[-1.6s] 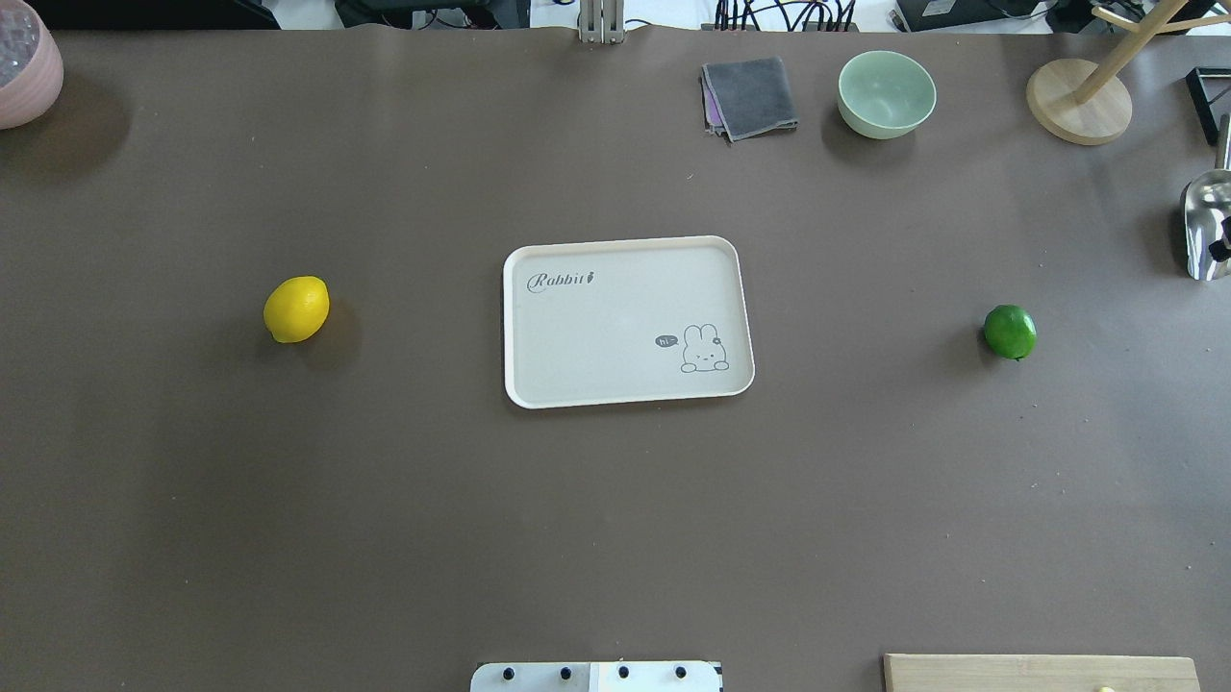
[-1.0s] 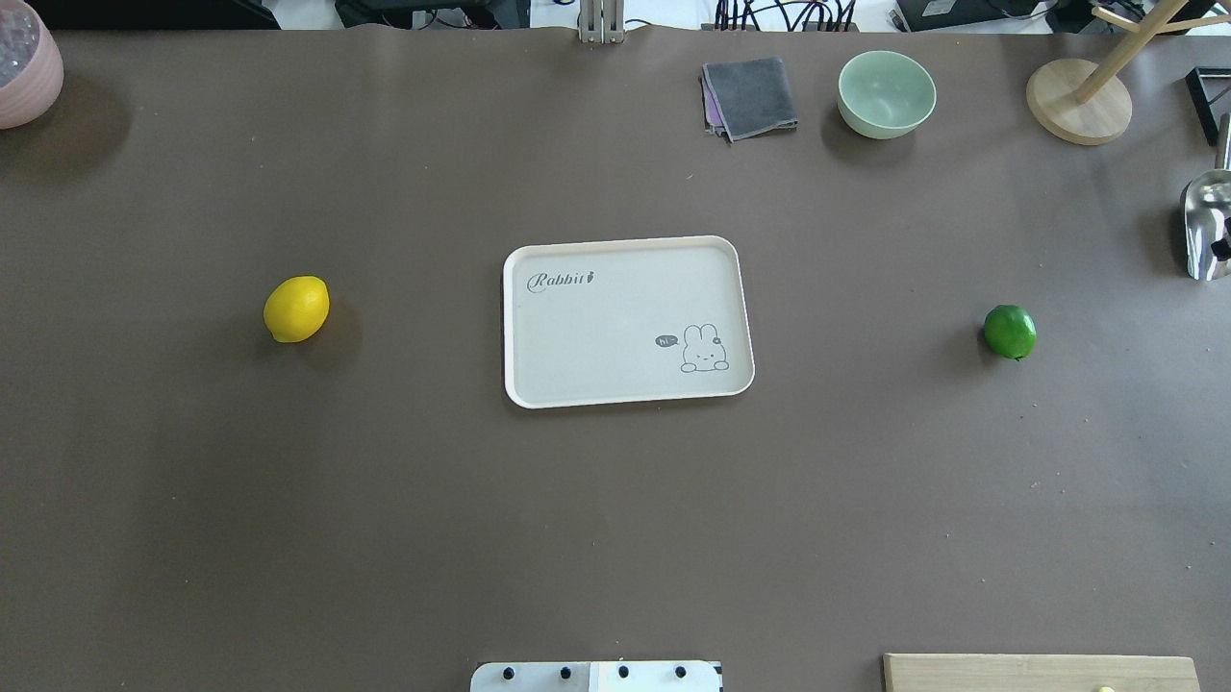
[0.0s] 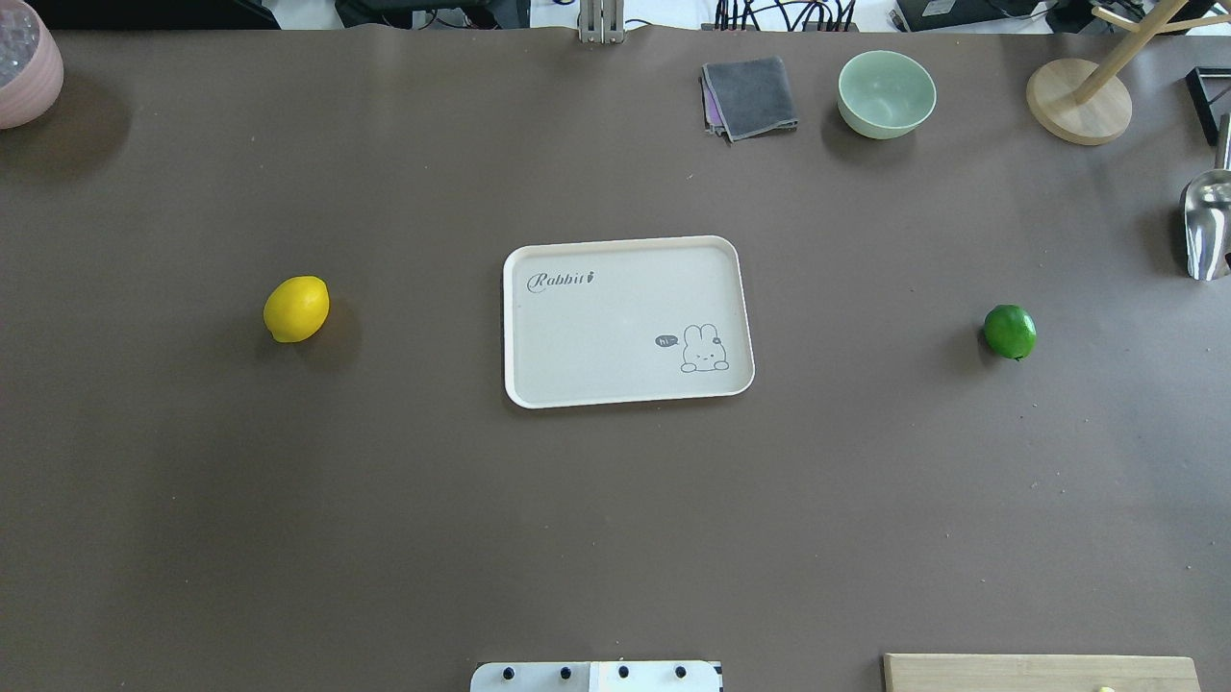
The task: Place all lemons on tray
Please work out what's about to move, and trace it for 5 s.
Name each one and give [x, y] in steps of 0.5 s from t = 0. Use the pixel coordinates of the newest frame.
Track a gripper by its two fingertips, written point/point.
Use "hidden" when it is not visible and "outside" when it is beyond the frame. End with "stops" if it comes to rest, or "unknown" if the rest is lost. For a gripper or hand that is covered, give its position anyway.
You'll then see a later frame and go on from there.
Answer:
yellow lemon: [296, 309] [296, 309] [296, 309] [296, 309] [296, 309] [296, 309] [296, 310] [298, 310] [328, 297] [403, 285] [528, 321]
robot's left gripper: outside outside outside [60, 229]/[120, 247] [201, 257]/[259, 281] [246, 272]/[303, 294] [261, 289]/[319, 306] [267, 306]/[325, 321] [298, 310]/[343, 314] [387, 297]/[434, 286] [519, 337]/[564, 318]
robot's right gripper: outside outside [1138, 260]/[1211, 258] [1023, 272]/[1094, 267] [989, 290]/[1058, 281] stops

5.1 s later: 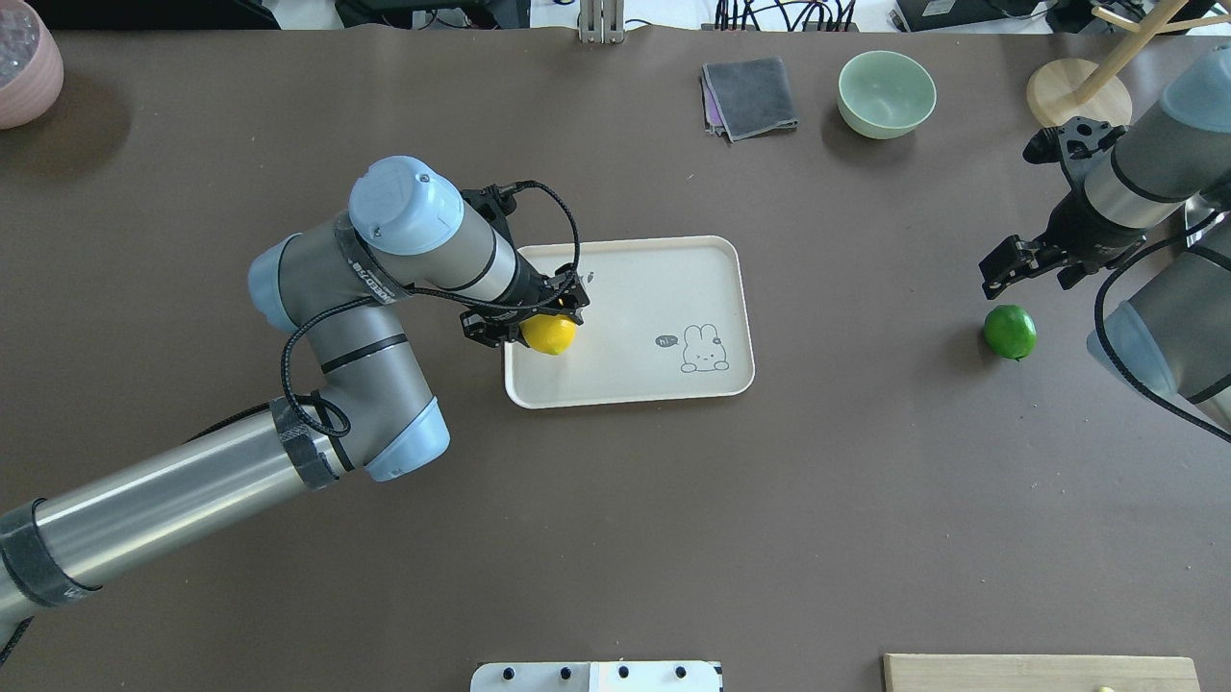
green lime: [1010, 333] [1010, 333] [1010, 333] [1010, 333] [1010, 333] [1008, 340] [995, 344] [848, 324] [730, 319] [712, 319] [709, 316]
robot's left gripper: [528, 339]/[573, 320] [517, 340]/[579, 312] [367, 243]/[430, 224] [208, 203]/[272, 202] [195, 206]/[259, 207] [195, 207]/[259, 208] [194, 207]/[259, 208] [195, 207]/[259, 207] [194, 207]/[258, 207] [190, 203]/[254, 203] [102, 164]/[167, 168]
robot's right gripper: [990, 293]/[1060, 283] [991, 293]/[1061, 283] [995, 296]/[1064, 286] [990, 310]/[1059, 297] [986, 320]/[1051, 308] [981, 334]/[1031, 326] [965, 344]/[1003, 342] [828, 316]/[866, 322] [699, 307]/[743, 316] [695, 288]/[762, 303] [831, 232]/[900, 240]

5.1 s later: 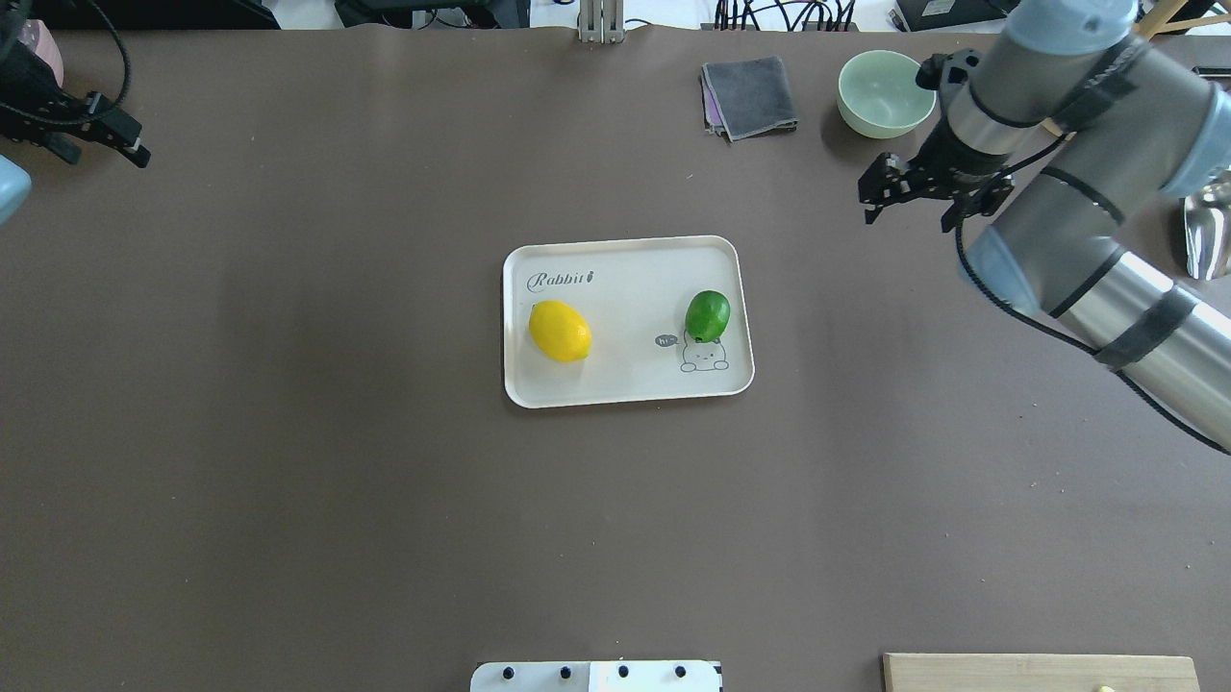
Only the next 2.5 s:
robot's left gripper: [76, 156]/[141, 161] outside outside outside outside outside
robot's right gripper: [865, 223]/[935, 230] [1106, 200]/[1182, 200] outside outside outside outside

